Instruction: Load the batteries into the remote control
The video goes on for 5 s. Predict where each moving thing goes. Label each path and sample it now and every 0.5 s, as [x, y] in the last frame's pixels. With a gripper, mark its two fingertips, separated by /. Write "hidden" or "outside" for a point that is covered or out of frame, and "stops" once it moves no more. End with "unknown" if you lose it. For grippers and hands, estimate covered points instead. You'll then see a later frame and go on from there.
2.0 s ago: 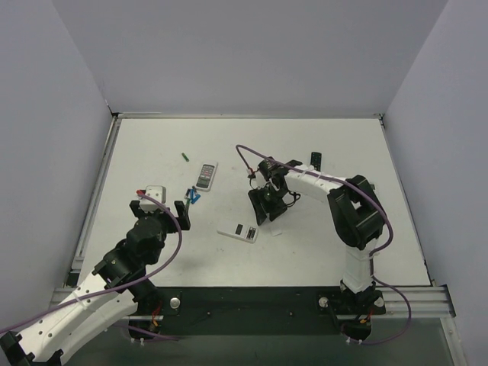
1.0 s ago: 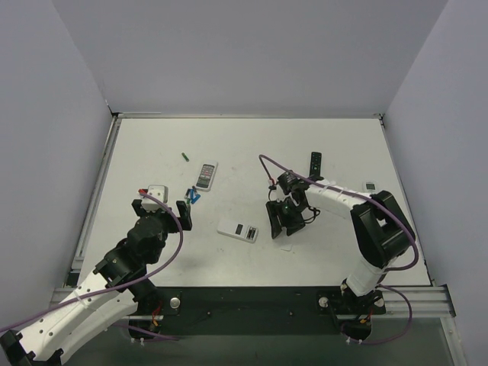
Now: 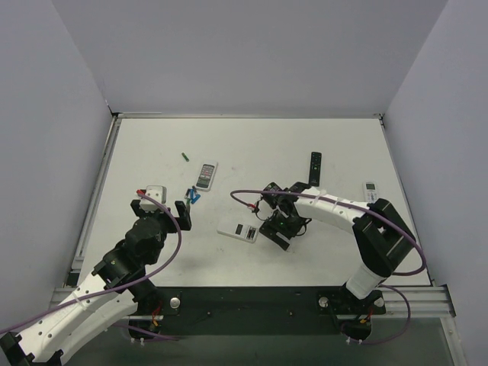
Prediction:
small white battery cover: [286, 246] [284, 244] hidden hidden hidden hidden hidden hidden hidden hidden [252, 234]
robot's right gripper: [285, 248]/[296, 231] [286, 253]/[295, 237] [287, 251]/[293, 239] [268, 237]/[275, 225] [254, 237]/[260, 225] [252, 239]/[258, 227] [252, 240]/[258, 228] [253, 240]/[259, 228] [252, 240]/[258, 227] [251, 241]/[258, 227] [245, 238]/[255, 223]

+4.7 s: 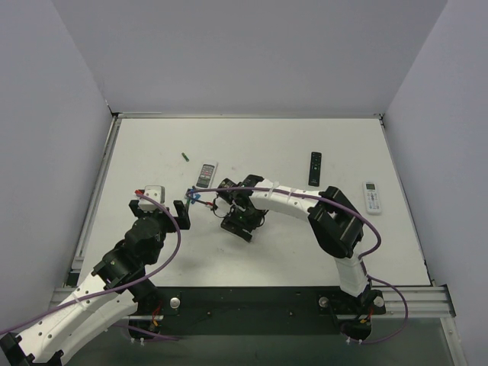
robot's left gripper: [158, 203]/[186, 203] [166, 206]/[193, 207] [193, 216]/[217, 220] [209, 213]/[231, 218] [211, 217]/[232, 223] [214, 222]/[234, 226] [218, 227]/[231, 229] [219, 229]/[231, 229] [220, 229]/[231, 228] stops
robot's right gripper: [249, 240]/[257, 225] [244, 233]/[255, 219] [265, 232]/[275, 228] [255, 226]/[267, 227] [252, 230]/[263, 234] [253, 231]/[263, 235] [252, 232]/[260, 235] [253, 233]/[260, 236] [254, 234]/[259, 236] stops

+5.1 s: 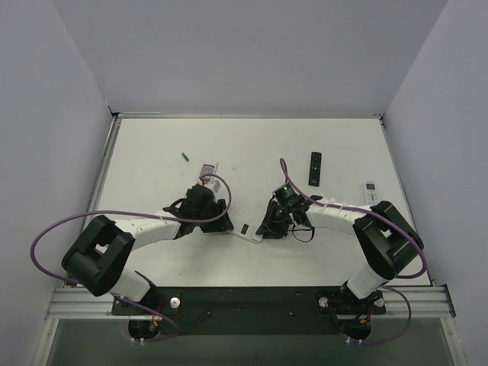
robot's left gripper: [223, 229]/[234, 228] [224, 228]/[234, 227] [224, 227]/[235, 227] [224, 227]/[236, 227] [225, 226]/[236, 226] [228, 234]/[242, 236] [221, 236]/[238, 242] [213, 233]/[231, 235] [220, 236]/[230, 236] stops

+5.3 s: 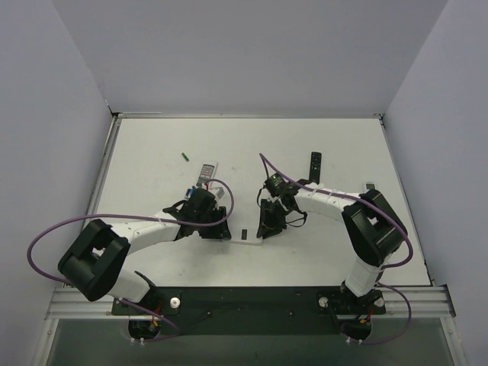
robot's right gripper: [258, 237]/[263, 237] [258, 237]/[263, 238] [258, 237]/[263, 238] [259, 238]/[263, 239] [259, 238]/[263, 239] [259, 238]/[263, 239] [257, 239]/[262, 240] [254, 237]/[263, 238] [256, 236]/[269, 236] [265, 237]/[271, 237] [264, 232]/[271, 232]

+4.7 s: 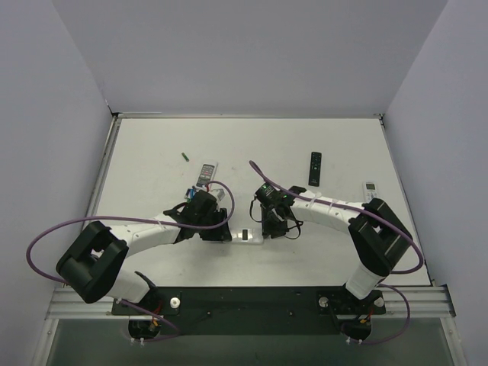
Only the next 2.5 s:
robot's left gripper: [222, 238]/[231, 238] [223, 240]/[233, 241] [224, 241]/[233, 241] [224, 241]/[233, 241] [210, 228]/[229, 227] [147, 187]/[173, 179]
robot's right gripper: [265, 237]/[271, 237] [263, 230]/[270, 230] [260, 233]/[265, 234] [260, 234]/[264, 234] [264, 219]/[280, 220] [351, 176]/[383, 190]

